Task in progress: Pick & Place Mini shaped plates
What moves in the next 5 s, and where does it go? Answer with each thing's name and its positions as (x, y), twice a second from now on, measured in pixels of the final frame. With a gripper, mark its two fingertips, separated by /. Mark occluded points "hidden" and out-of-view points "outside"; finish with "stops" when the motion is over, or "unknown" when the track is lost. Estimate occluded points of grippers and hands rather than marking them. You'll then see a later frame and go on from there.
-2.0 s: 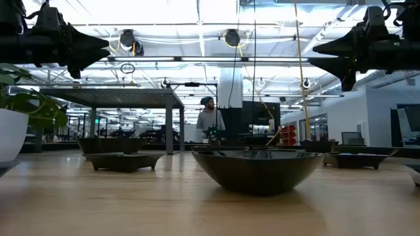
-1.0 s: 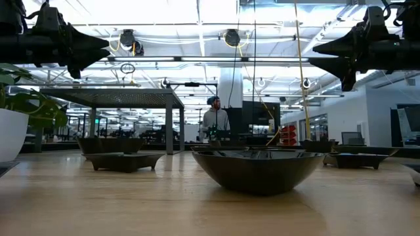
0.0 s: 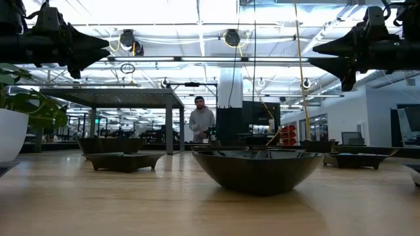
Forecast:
robot's left gripper: (112, 52)/(110, 44) (112, 52)/(110, 44) (112, 52)/(110, 44) (112, 52)/(110, 44) (112, 51)/(110, 43) (110, 43)/(107, 31) (110, 34)/(107, 22) (132, 40)/(131, 30) (154, 59)/(154, 51) (133, 120)/(142, 119) (125, 148)/(137, 151)

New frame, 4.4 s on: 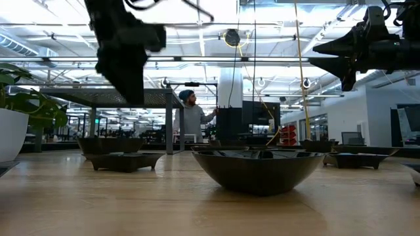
black square mini dish: (111, 148) (111, 148) (116, 141) (142, 108) (174, 40) (126, 52) (96, 75) (87, 84) stops
robot's left gripper: (136, 110)/(143, 108) (124, 144)/(136, 147) (128, 153)/(133, 155) (165, 98)/(165, 98) (195, 20)/(195, 20) (128, 62)/(128, 62) (99, 82)/(99, 82) (98, 89)/(101, 91) (122, 59)/(130, 59) (163, 32)/(168, 25) outside
robot's right gripper: (315, 60)/(313, 70) (315, 60)/(313, 70) (315, 60)/(313, 70) (315, 60)/(313, 70) (315, 60)/(313, 71) (315, 60)/(313, 71) (315, 60)/(313, 70) (315, 60)/(313, 71) (315, 60)/(313, 70) (315, 60)/(313, 70) (316, 46)/(315, 57)

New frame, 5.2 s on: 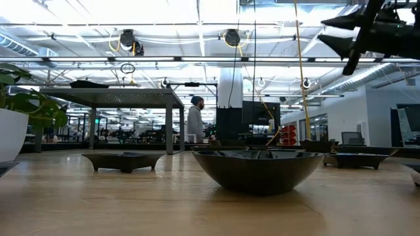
robot's right gripper: (322, 30)/(319, 43) (327, 21)/(323, 35) (319, 26)/(317, 39) (273, 44)/(277, 49) (247, 113)/(246, 108) (230, 137)/(229, 128) (222, 138)/(222, 131) (222, 143)/(222, 137) (218, 135)/(220, 130) (226, 143)/(226, 138) (228, 146)/(228, 146)

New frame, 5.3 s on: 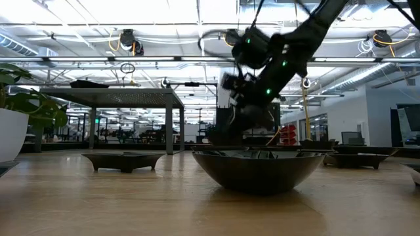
black square mini dish: (224, 136) (180, 116) (151, 133) (156, 149) (156, 149) (156, 149) (157, 149) (161, 149) (165, 149) (171, 121) (164, 81)
robot's left gripper: outside outside outside outside (152, 15)/(146, 5) (145, 84)/(129, 83) (141, 133)/(123, 134) (149, 145)/(134, 146) (147, 148)/(142, 149) (153, 127)/(152, 127) (170, 54)/(170, 54)
robot's right gripper: (219, 133)/(219, 133) (175, 100)/(175, 100) (139, 109)/(139, 109) (141, 87)/(144, 90) (218, 24)/(219, 27) (287, 25)/(288, 29) (307, 61)/(309, 65) (310, 77)/(312, 82) (310, 79)/(311, 85) stops

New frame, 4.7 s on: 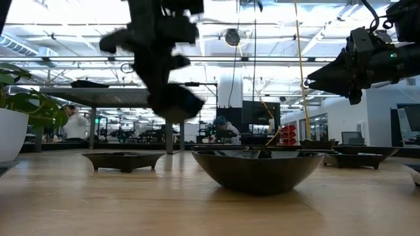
black square mini dish: (175, 103) (157, 67) (136, 44) (103, 60) (90, 67) (90, 75) (88, 82) stops
robot's left gripper: (159, 98)/(158, 98) (165, 43)/(165, 43) (141, 45)/(142, 45) (102, 62)/(102, 62) (96, 66)/(96, 67) (95, 76)/(96, 76) (90, 75)/(93, 77) (115, 71)/(120, 73) (174, 70)/(176, 70) (204, 94)/(210, 90) (220, 135)/(219, 139)

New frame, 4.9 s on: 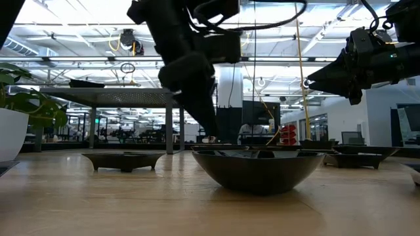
black round mini plate: (220, 152) (220, 152) (213, 109) (206, 66) (181, 59) (145, 74) (122, 86) (121, 88) (121, 88) hidden hidden
robot's left gripper: (218, 131)/(217, 134) (224, 153)/(225, 161) (229, 152)/(229, 152) (233, 54)/(233, 54) (163, 67)/(163, 67) (135, 84)/(135, 84) (131, 87)/(132, 88) (139, 79)/(145, 80) (173, 60)/(179, 57) (155, 82)/(154, 75) (135, 125)/(112, 126)

